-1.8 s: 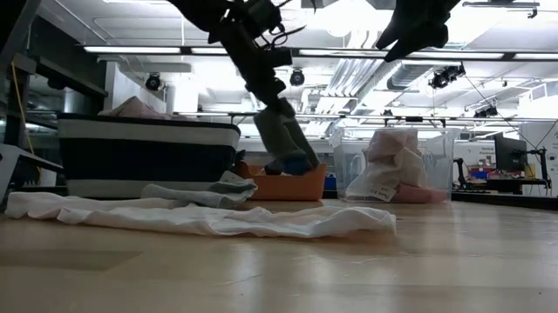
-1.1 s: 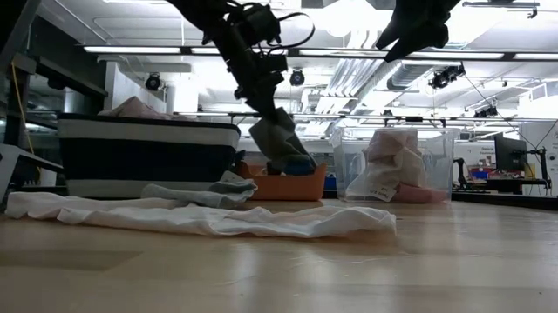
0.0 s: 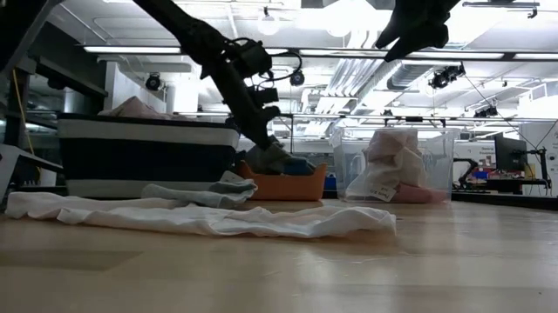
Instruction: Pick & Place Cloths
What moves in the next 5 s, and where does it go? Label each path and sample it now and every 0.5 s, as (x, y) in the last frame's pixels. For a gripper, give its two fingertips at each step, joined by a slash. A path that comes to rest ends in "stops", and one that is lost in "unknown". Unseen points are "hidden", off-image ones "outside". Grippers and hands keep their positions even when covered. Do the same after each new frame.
robot's left gripper: (270, 142)/(271, 142) (274, 151)/(274, 151) (269, 139)/(280, 142) (269, 129)/(272, 129) (286, 141)/(286, 141) (288, 147)/(288, 147) (296, 138)/(296, 138) (292, 123)/(292, 123) (274, 126)/(274, 126) (280, 143)/(280, 143) (284, 156)/(284, 156)

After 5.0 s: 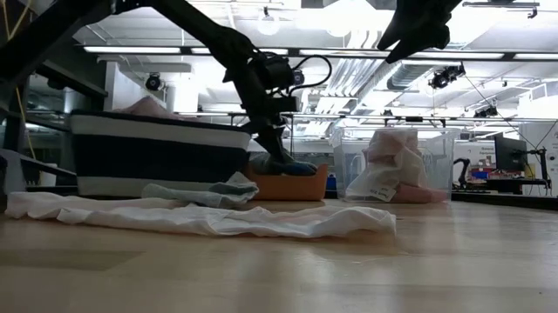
navy and white striped basket: (159, 156) (163, 157) (165, 157) (154, 156) (142, 156) (129, 156) stops
robot's left gripper: (284, 156)/(284, 156) (274, 158)/(274, 158) (271, 148)/(271, 148) (250, 148)/(250, 148) (228, 151)/(228, 151) (236, 142)/(236, 142) (265, 134)/(265, 133) (286, 136)/(285, 139) (286, 155)/(287, 158) stops

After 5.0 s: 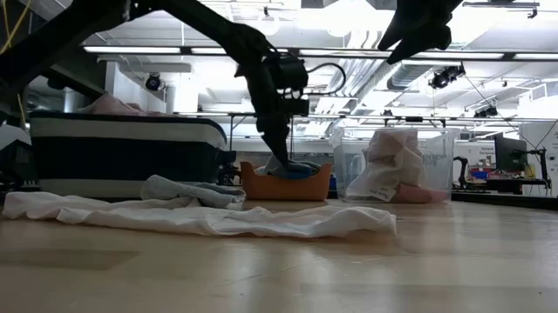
robot's left gripper: (289, 154)/(289, 155) (290, 155)/(291, 157) (288, 162)/(288, 163) (280, 163)/(280, 163) (273, 162)/(274, 164) (266, 156)/(267, 160) (259, 133)/(260, 130) (253, 97)/(250, 86) (226, 101)/(214, 89) (229, 148)/(216, 146) (230, 166)/(216, 171)

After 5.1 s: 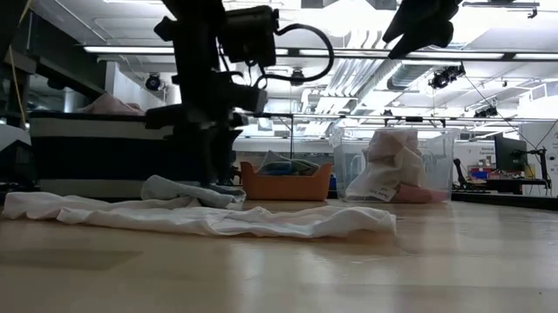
light gray cloth with tag: (194, 193) (191, 193) (188, 193) (185, 193) (211, 181) (253, 157) (276, 133) (279, 121) (277, 125) (281, 143) (283, 156)
robot's left gripper: (230, 170)/(215, 176) (221, 189)/(202, 196) (219, 193)/(203, 197) (204, 196)/(203, 196) (220, 171)/(220, 171) (262, 130)/(262, 130) (281, 99)/(281, 99) (284, 84)/(284, 84) (271, 108)/(271, 108) (277, 127)/(277, 127) (282, 146)/(282, 146)

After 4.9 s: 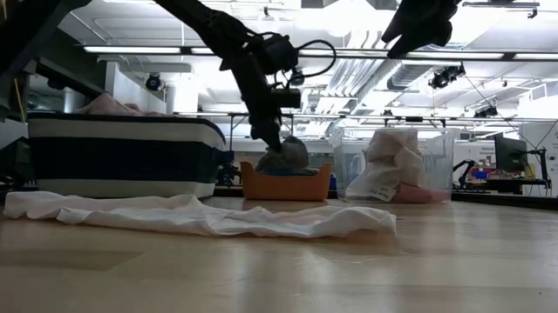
robot's left gripper: (281, 143)/(281, 143) (280, 152)/(280, 152) (279, 154)/(279, 154) (282, 167)/(284, 166) (281, 161)/(295, 153) (282, 129)/(296, 120) (256, 119)/(259, 113) (226, 126)/(223, 124) (172, 141)/(158, 139) (155, 166)/(125, 163) (170, 170)/(171, 163)
robot's right gripper: (384, 42)/(389, 57) (384, 42)/(389, 57) (383, 42)/(389, 57) (385, 63)/(391, 76) (385, 62)/(390, 75) (384, 61)/(390, 75) (384, 62)/(390, 75) (387, 61)/(392, 75) (392, 57)/(394, 72) (393, 56)/(395, 72) (396, 52)/(398, 72)

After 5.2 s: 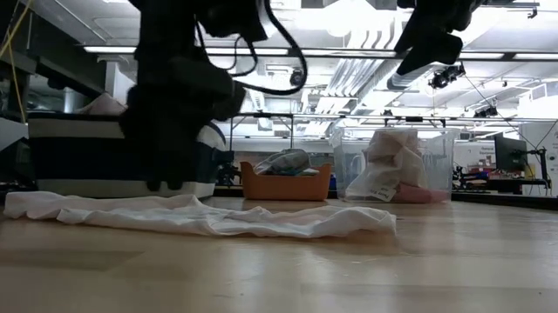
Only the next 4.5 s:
large pale peach cloth: (201, 217) (201, 214) (201, 212) (209, 199) (252, 141) (294, 82) (326, 48) (342, 29) (348, 15) (363, 8)
robot's left gripper: (168, 179)/(187, 174) (148, 218)/(178, 227) (152, 228)/(171, 235) (175, 223)/(175, 223) (260, 101)/(260, 101) (298, 32)/(298, 32) outside outside outside outside
robot's right gripper: (396, 52)/(399, 72) (407, 45)/(405, 68) (421, 33)/(415, 59) (424, 29)/(417, 56) (422, 28)/(414, 53) outside/(375, 14) outside/(373, 8) outside outside/(356, 4) outside

